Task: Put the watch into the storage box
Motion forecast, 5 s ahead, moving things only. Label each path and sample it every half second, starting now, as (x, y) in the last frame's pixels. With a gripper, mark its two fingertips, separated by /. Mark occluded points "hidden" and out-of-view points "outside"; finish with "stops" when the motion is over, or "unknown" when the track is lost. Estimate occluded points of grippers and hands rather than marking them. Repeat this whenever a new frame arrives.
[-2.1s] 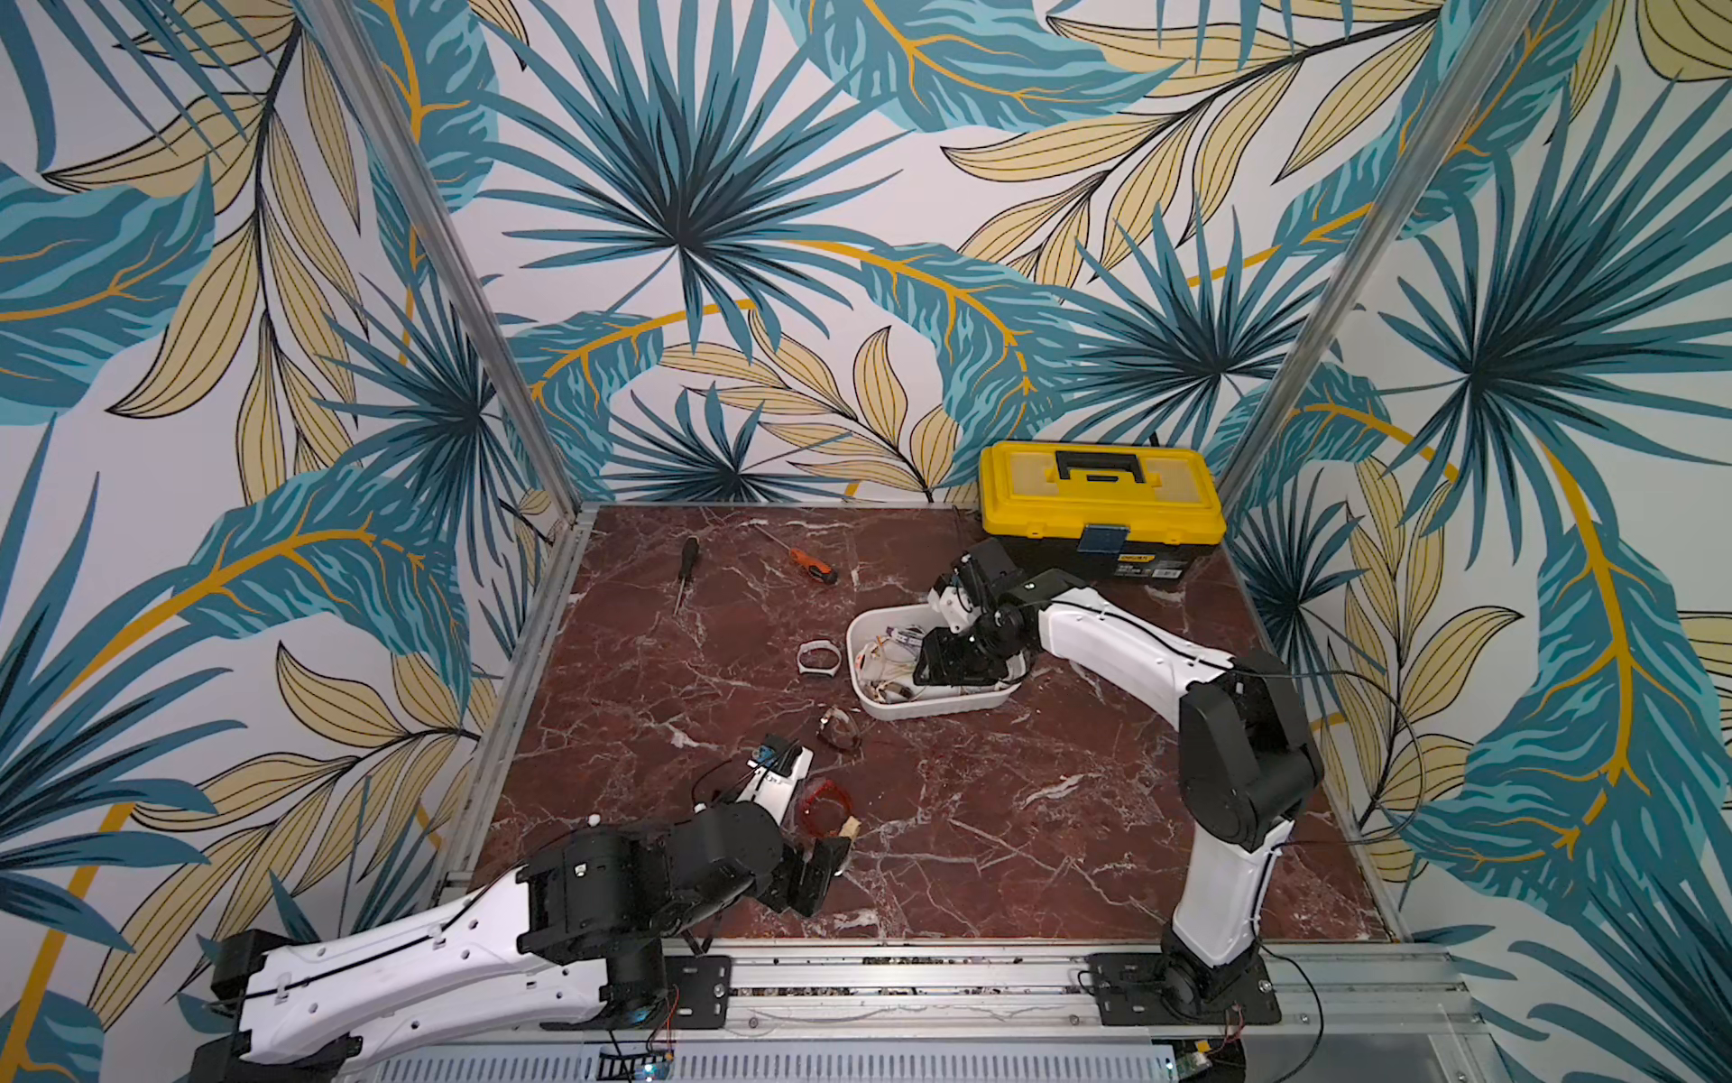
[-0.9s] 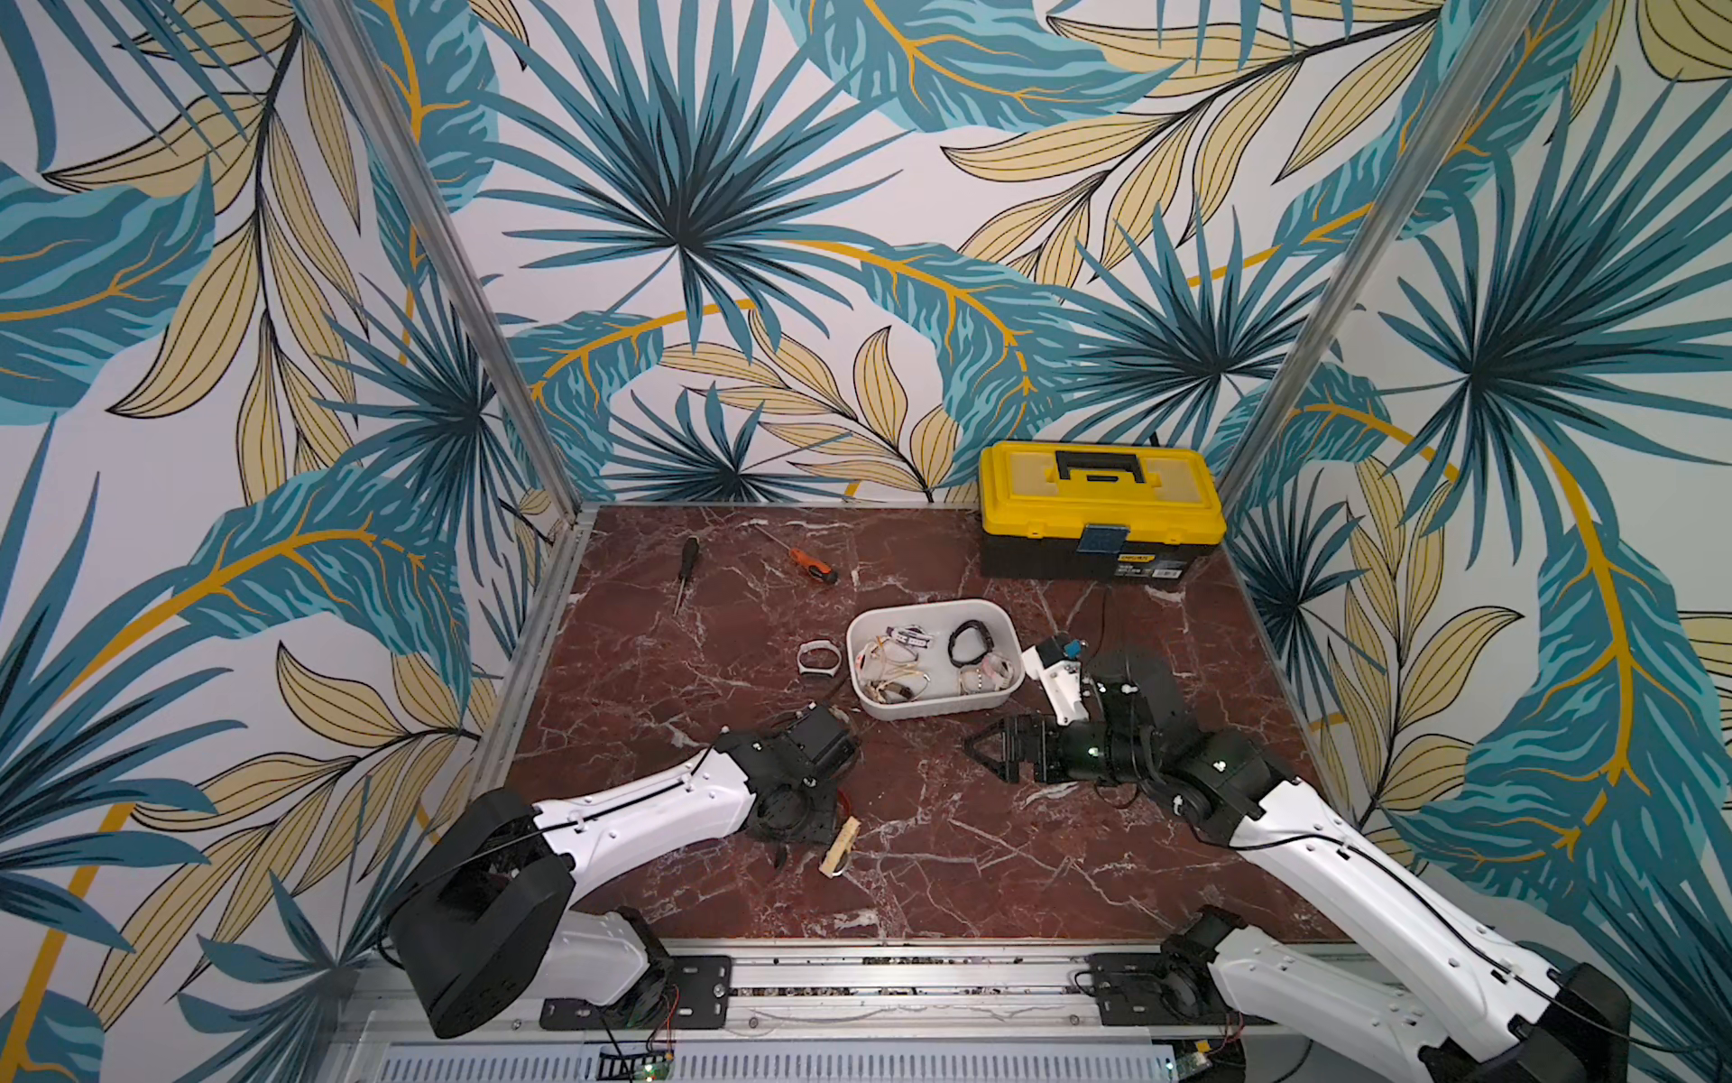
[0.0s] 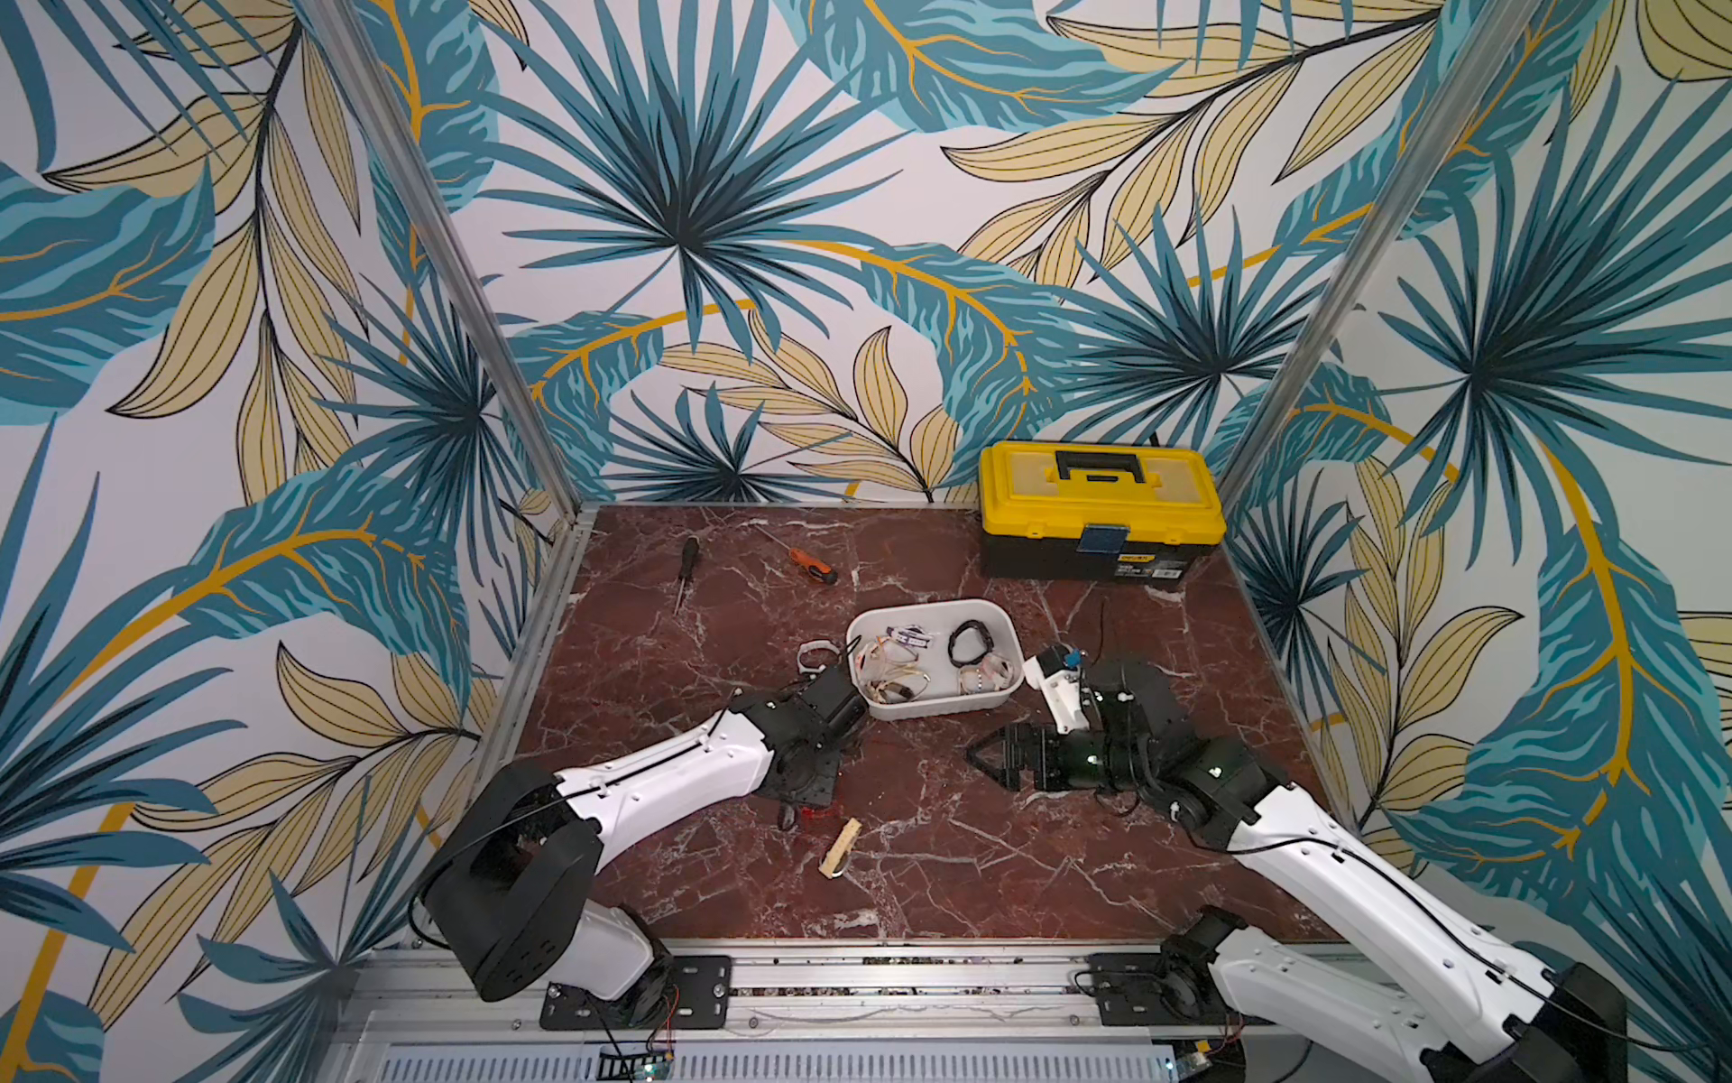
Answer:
red watch: (809, 799) hidden (936, 644) (923, 636) (926, 639) (926, 644) (928, 647) (928, 647) (930, 647) (929, 654) hidden
robot's left gripper: (797, 783)/(801, 784) (849, 661)/(853, 662) (929, 624)/(933, 625) (926, 609)/(929, 610) (931, 610)/(934, 611) (927, 619)/(930, 620) (928, 622)/(931, 623) (916, 618)/(936, 623) (910, 606)/(937, 610) (939, 615)/(944, 616) (940, 636)/(944, 637)
robot's right gripper: (967, 754)/(1017, 754) (978, 756)/(1024, 749) (989, 758)/(1039, 751) (994, 765)/(1046, 758) stops

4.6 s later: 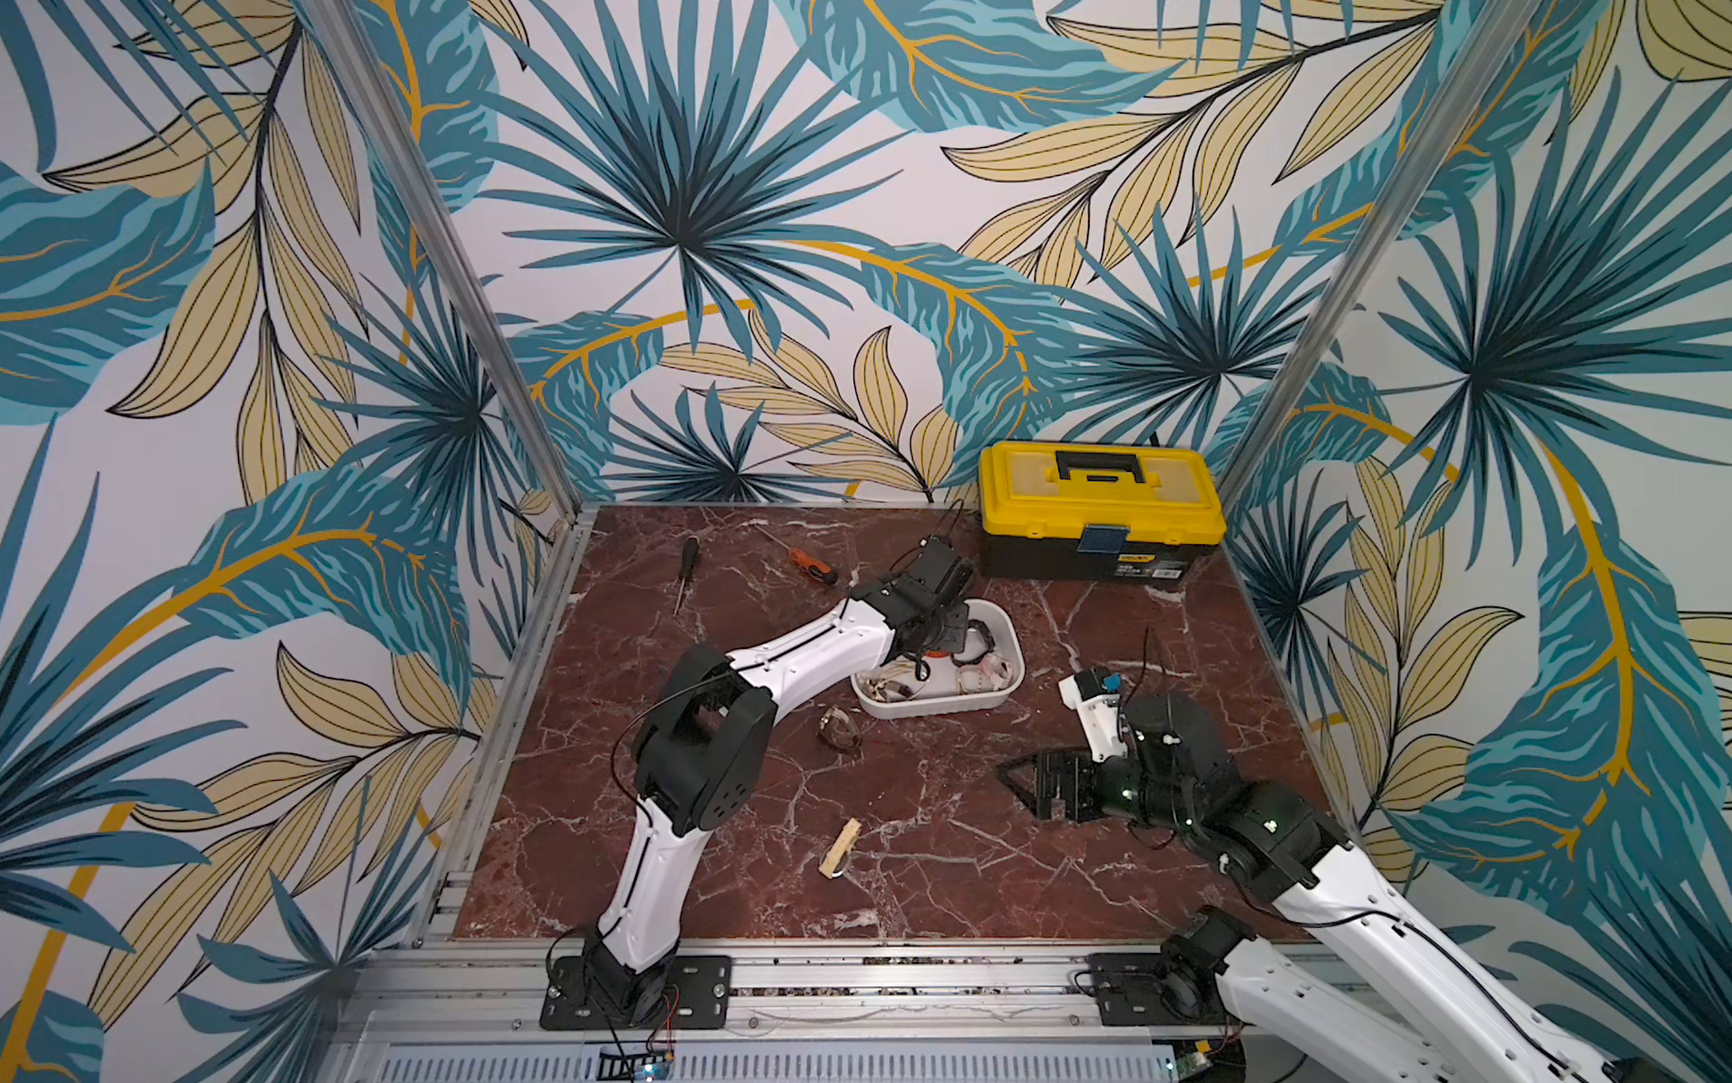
robot's left gripper: (941, 624)/(945, 624) (938, 643)/(941, 643) (934, 653)/(938, 654) (912, 628)/(941, 631) (786, 654)/(857, 650) (719, 738)/(790, 737) (735, 774)/(802, 779) (730, 761)/(800, 772) stops
robot's right gripper: (999, 771)/(1052, 765) (1001, 773)/(1054, 767) (1002, 773)/(1055, 767) (998, 770)/(1052, 765) (928, 750)/(983, 748) (814, 659)/(865, 651) (795, 678)/(834, 656) (808, 684)/(837, 657) (800, 669)/(825, 640) (797, 677)/(820, 648) (800, 683)/(817, 661)

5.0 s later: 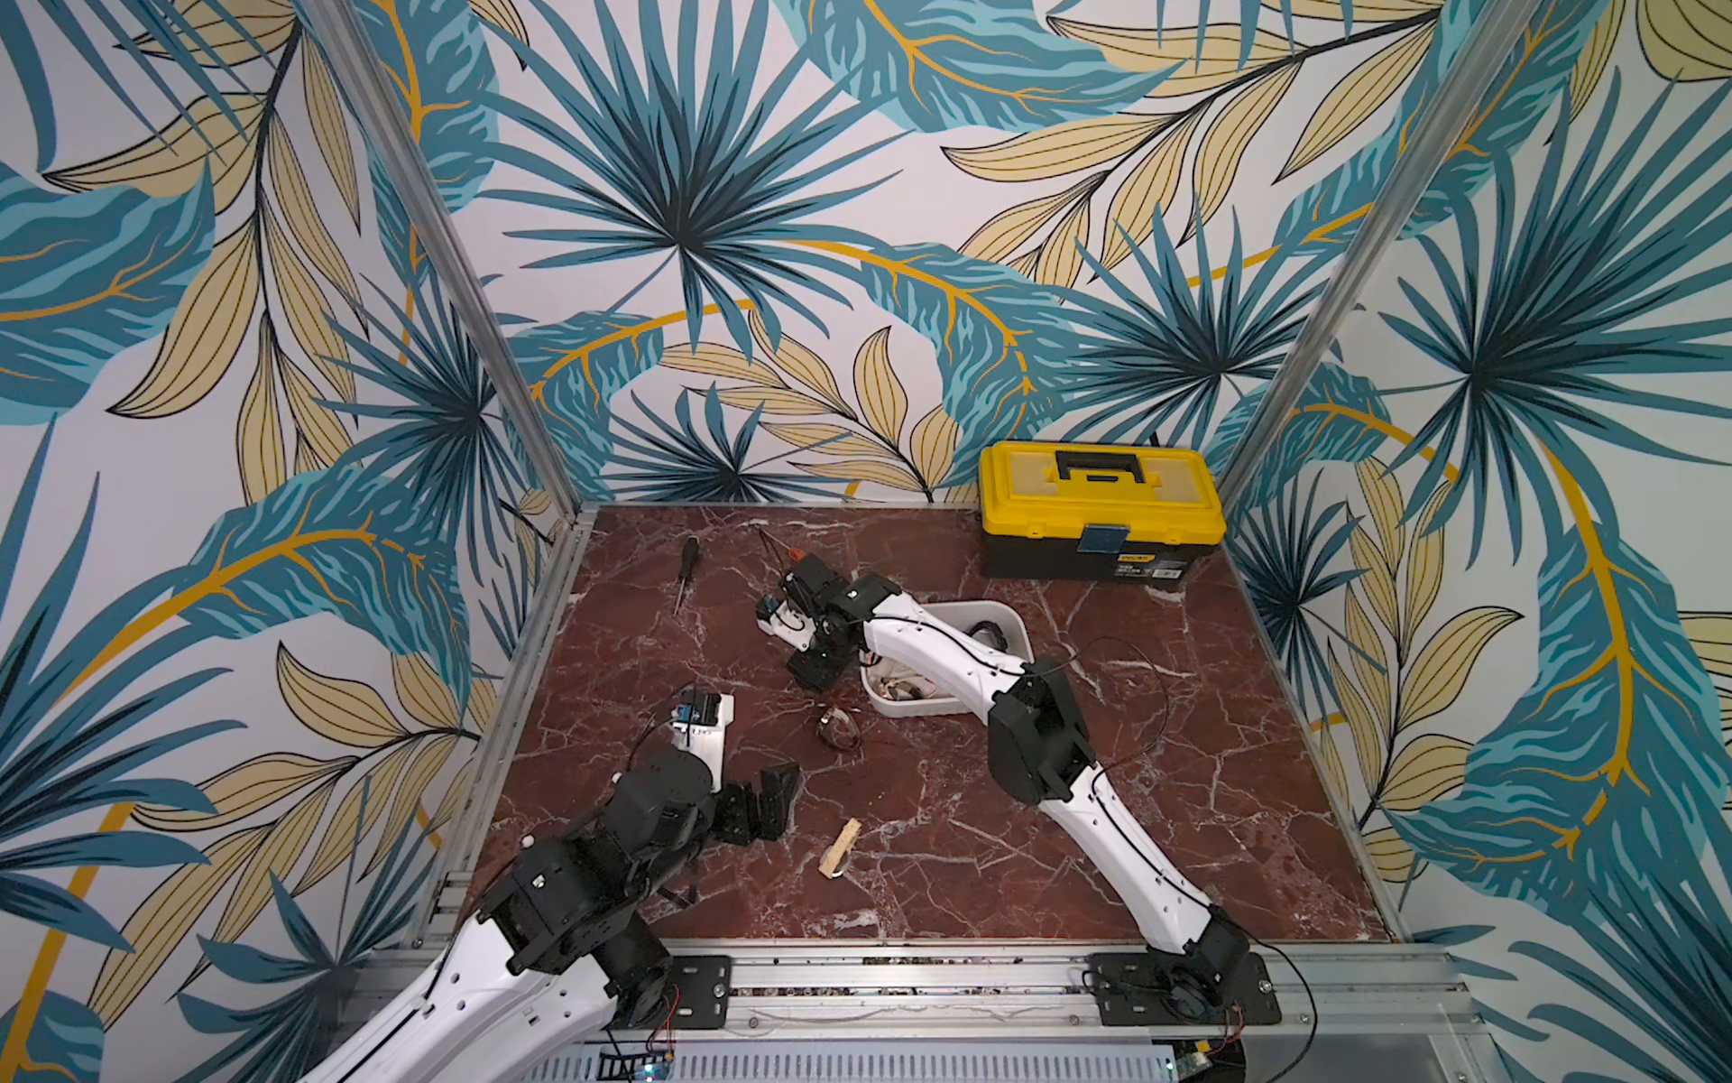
robot's left gripper: (726, 759)/(798, 769) (727, 758)/(798, 769) (726, 758)/(798, 769) (725, 756)/(796, 767) (738, 753)/(808, 765) (741, 751)/(811, 762) (741, 751)/(811, 762) (746, 757)/(815, 763) (777, 775)/(843, 770) (796, 728)/(840, 733) (798, 715)/(834, 725)
robot's right gripper: (800, 683)/(817, 661) (804, 678)/(811, 670) (791, 671)/(797, 666) (812, 612)/(819, 608) (864, 645)/(872, 643) (868, 672)/(875, 669) (859, 667)/(884, 660) (857, 636)/(913, 622) (945, 734)/(1001, 716) (975, 769)/(1028, 752) (980, 772)/(1034, 756)

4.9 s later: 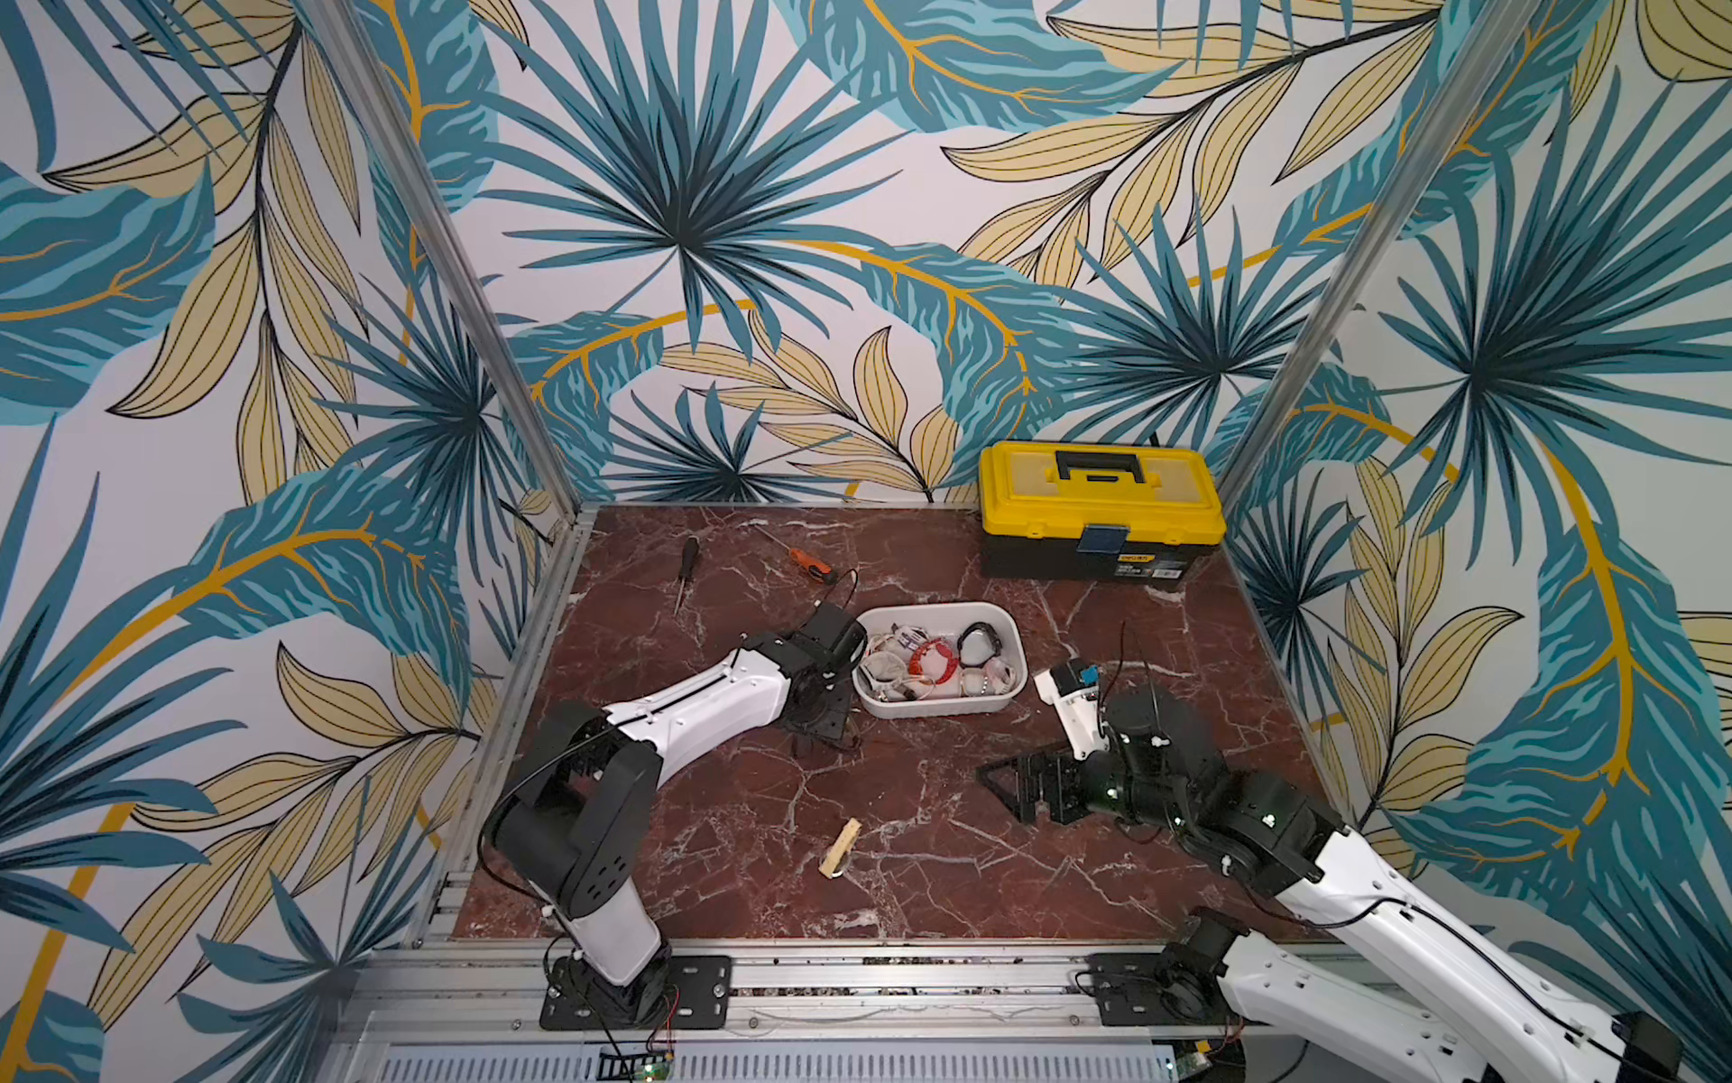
rose-gold and brown watch: (839, 728) (839, 728) (837, 728) (827, 714) (862, 687) (936, 676) (952, 676) (953, 678) (939, 673) (927, 669) (923, 671)
robot's left gripper: (797, 715)/(833, 724) (806, 721)/(833, 729) (819, 718)/(830, 722) (799, 709)/(807, 712) (872, 641)/(881, 646) (930, 649)/(940, 653) (939, 648)/(949, 653) (949, 635)/(973, 644) (925, 641)/(957, 644) (944, 668)/(961, 669) (943, 635)/(962, 635)
robot's right gripper: (979, 773)/(1033, 756) (980, 773)/(1035, 757) (980, 774)/(1035, 759) (981, 774)/(1036, 760) (994, 768)/(1053, 757) (1011, 771)/(1072, 760) stops

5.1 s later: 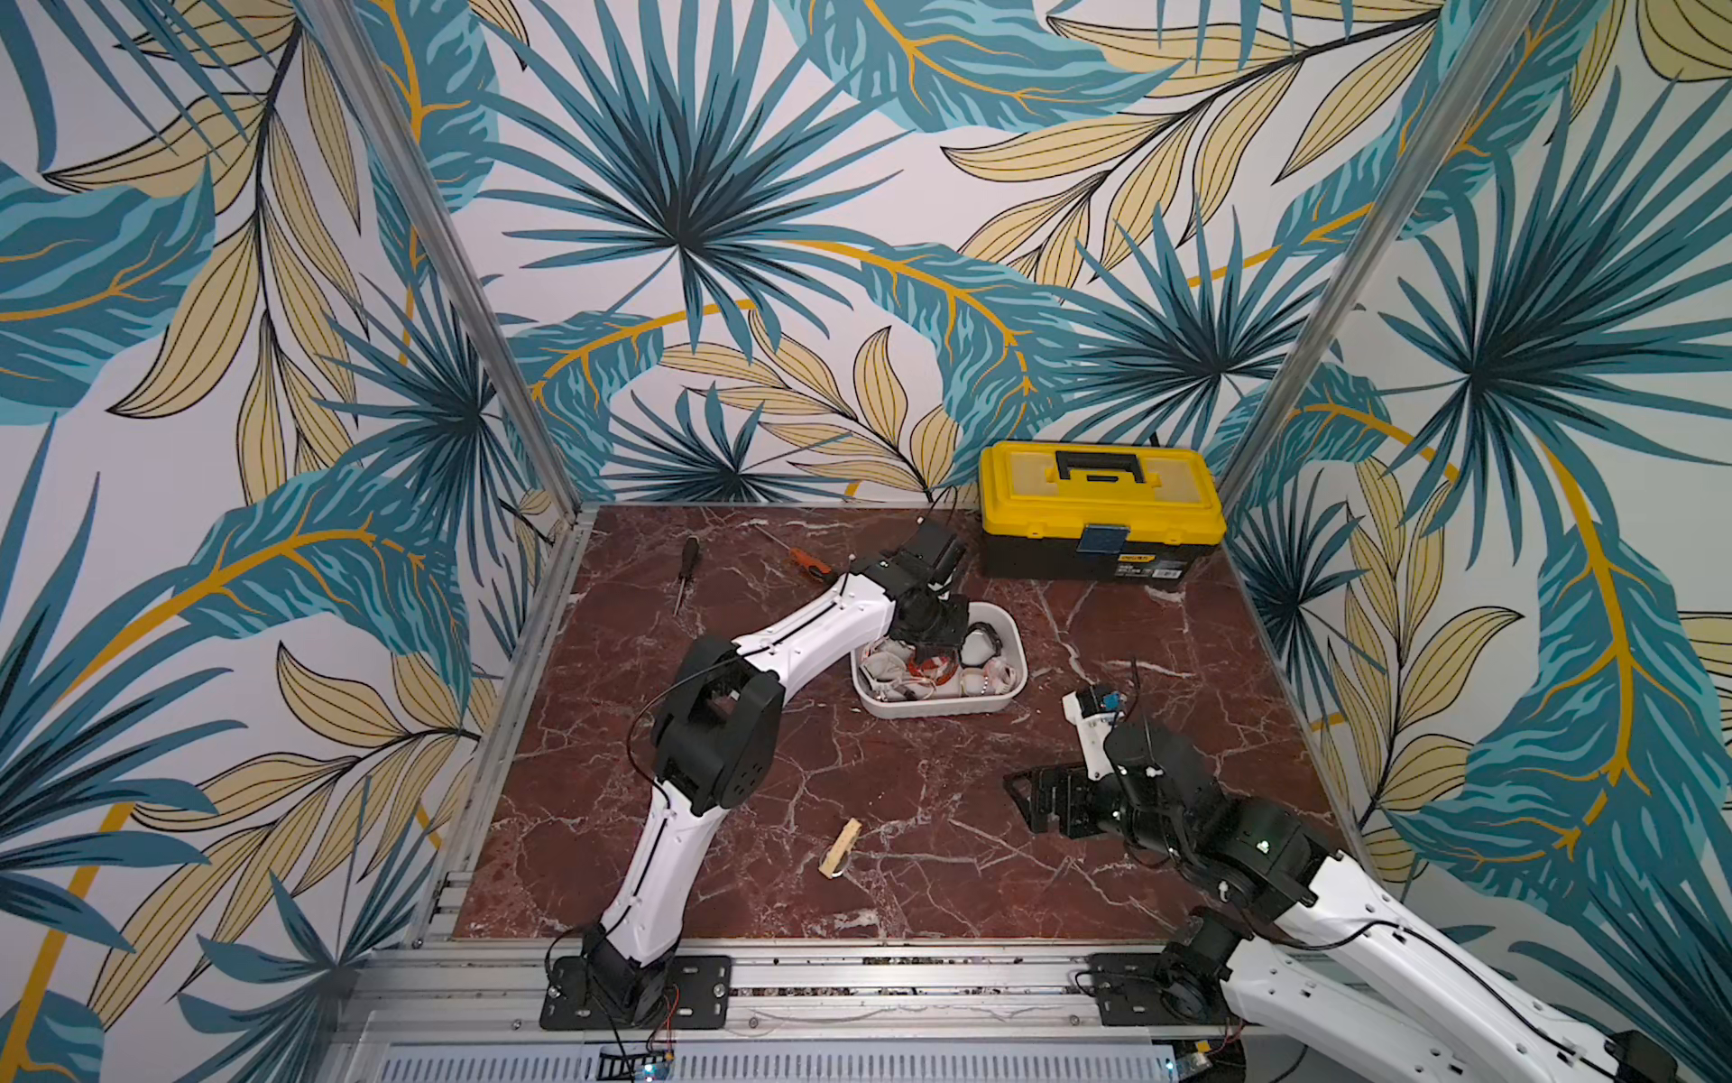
robot's left gripper: (940, 632)/(959, 633) (926, 636)/(955, 637) (874, 617)/(940, 623) (807, 683)/(877, 693) (792, 695)/(862, 704) (792, 697)/(861, 706) (792, 697)/(862, 707) (803, 700)/(872, 711) stops
robot's right gripper: (1006, 781)/(1069, 773) (1006, 781)/(1069, 773) (955, 700)/(1012, 694) (912, 643)/(944, 637) (916, 654)/(936, 649) (916, 658)/(919, 657) (909, 655)/(910, 655) (916, 643)/(917, 644) (932, 656)/(938, 660) (929, 648)/(948, 658) (935, 621)/(961, 633)

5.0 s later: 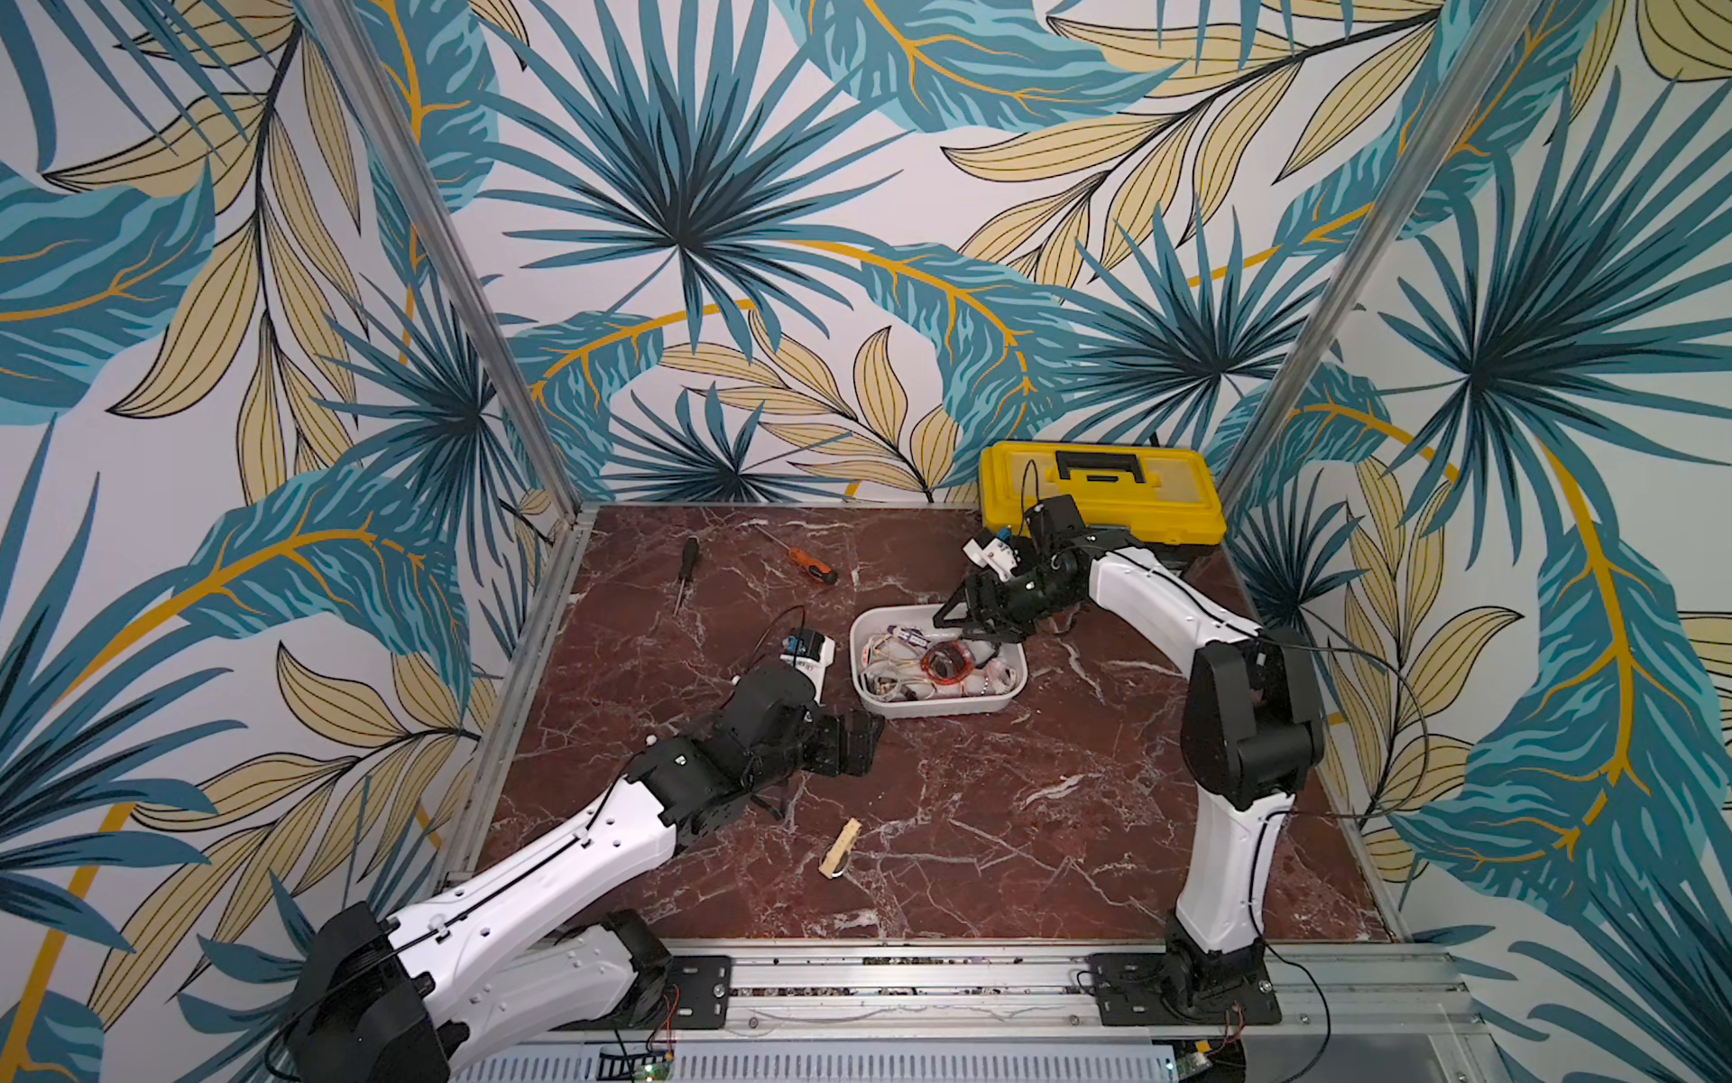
beige watch: (839, 847) (839, 847) (839, 847) (839, 847) (839, 847) hidden hidden hidden hidden (912, 658) (912, 658)
robot's left gripper: (816, 711)/(883, 724) (821, 799)/(880, 815) (822, 834)/(865, 845) (830, 842)/(856, 850) (847, 841)/(851, 842) (873, 723)/(878, 725) (904, 651)/(907, 654) (912, 651)/(916, 655) (913, 643)/(941, 671) (908, 601)/(952, 631) (832, 633)/(896, 654)
robot's right gripper: (936, 622)/(963, 634) (966, 651)/(1002, 664) (985, 692)/(1025, 706) (988, 691)/(1028, 704) (988, 696)/(1029, 709) (999, 699)/(1045, 713) (1022, 698)/(1073, 714) (1025, 707)/(1077, 724) (1025, 712)/(1077, 729) (1014, 699)/(1061, 719) (943, 627)/(965, 647)

